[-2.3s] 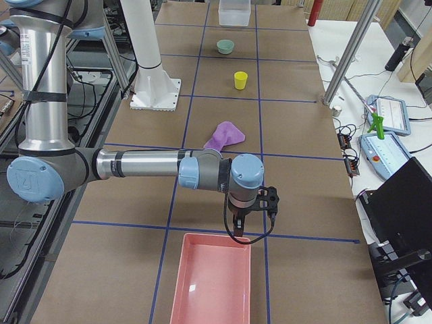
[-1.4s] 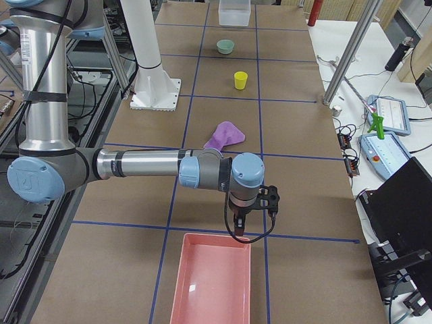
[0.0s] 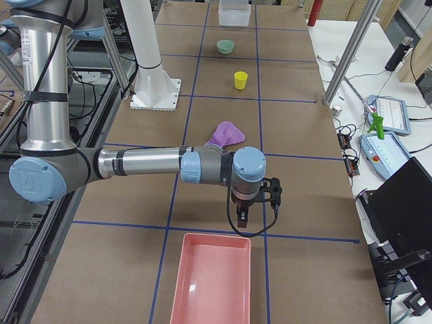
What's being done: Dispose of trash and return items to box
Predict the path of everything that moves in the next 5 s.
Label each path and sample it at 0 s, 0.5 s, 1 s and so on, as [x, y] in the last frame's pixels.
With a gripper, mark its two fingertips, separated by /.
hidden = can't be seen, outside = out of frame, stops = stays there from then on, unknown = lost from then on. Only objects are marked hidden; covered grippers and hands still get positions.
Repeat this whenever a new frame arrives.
purple cloth: [225, 136] [225, 136] [225, 136] [225, 136] [225, 137] [225, 137] [226, 137] [229, 135] [237, 138] [248, 143] [248, 165]
robot's left gripper: outside/[250, 4] [247, 10]/[248, 15] [245, 16]/[247, 21] [246, 19]/[249, 24] [246, 21]/[248, 26] [245, 23]/[248, 27] [243, 24]/[245, 29] [240, 24]/[241, 29] [236, 31]/[237, 36] [231, 39]/[231, 43] [229, 44]/[229, 46]
robot's right gripper: [242, 198]/[241, 222] [241, 178]/[244, 201] [239, 147]/[243, 166] [232, 132]/[238, 148] [225, 134]/[233, 148] [221, 137]/[229, 150] [223, 135]/[224, 138] [228, 126]/[228, 126] [245, 123]/[245, 123] [254, 127]/[254, 128] [254, 146]/[254, 147]

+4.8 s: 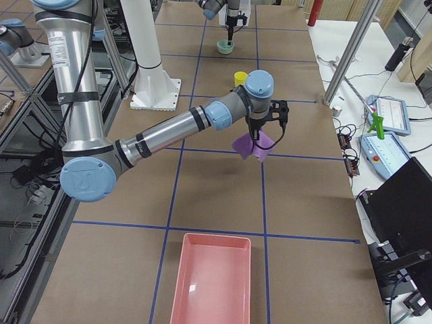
purple cloth: [253, 145] [242, 187] [230, 229] [219, 271] [215, 276] [212, 280] stops
mint green bowl: [225, 47] [230, 41] [234, 36] [239, 30] [245, 18] [250, 6] [245, 3] [240, 1] [238, 4] [235, 6] [234, 9]
robot's left gripper: [230, 41]/[229, 45] [228, 44]/[228, 44] [230, 36]/[230, 36] [238, 28]/[238, 28] [247, 13]/[247, 13] [249, 3]/[249, 3] outside outside outside outside outside
robot's right gripper: [254, 135]/[254, 135] [253, 162]/[253, 163] [243, 209]/[244, 210] [224, 259]/[224, 260] [217, 263]/[218, 273] [226, 235]/[230, 264] [233, 220]/[236, 249] [234, 216]/[236, 244] [234, 215]/[237, 243] stops

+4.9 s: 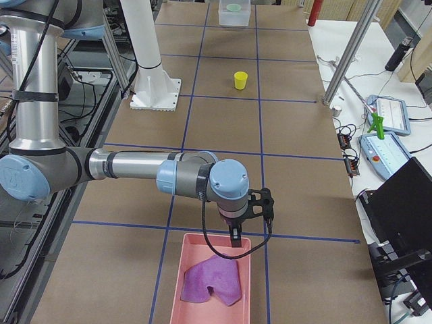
yellow cup: [240, 80] [240, 80] [240, 80] [240, 80] [240, 80] [240, 80] [240, 80] [240, 80] [240, 80] [246, 65] [253, 46]
robot's left gripper: outside outside outside [248, 5]/[254, 9] [243, 30]/[249, 36] [241, 50]/[248, 56] [238, 65]/[244, 72] [235, 72]/[241, 78] [236, 76]/[238, 79] [238, 74]/[239, 74] [247, 50]/[248, 51]
robot's right gripper: [235, 213]/[237, 240] [233, 212]/[235, 240] [231, 214]/[233, 241] [228, 216]/[226, 244] [235, 206]/[231, 230] [237, 200]/[234, 223] stops

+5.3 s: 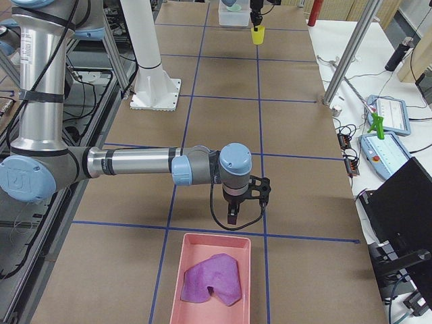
yellow cup: [258, 35] [252, 22] [245, 9] [241, 0] [239, 2] [236, 6] [234, 9] stops
robot's left gripper: [256, 33]/[256, 33] [254, 4]/[254, 5] outside outside outside [234, 4]/[234, 4] [232, 8]/[232, 8] [232, 8]/[233, 9] [237, 2]/[237, 6] outside outside

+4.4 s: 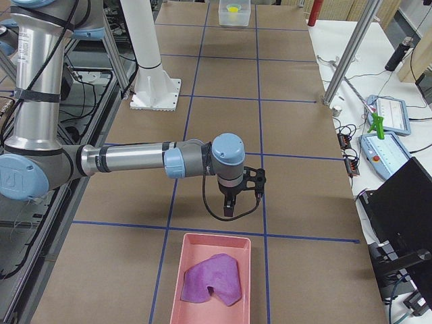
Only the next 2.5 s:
robot's right gripper: [234, 191]/[231, 214] [233, 191]/[231, 214] [233, 189]/[230, 212] [232, 193]/[228, 216] [231, 196]/[226, 220] [229, 198]/[225, 221]

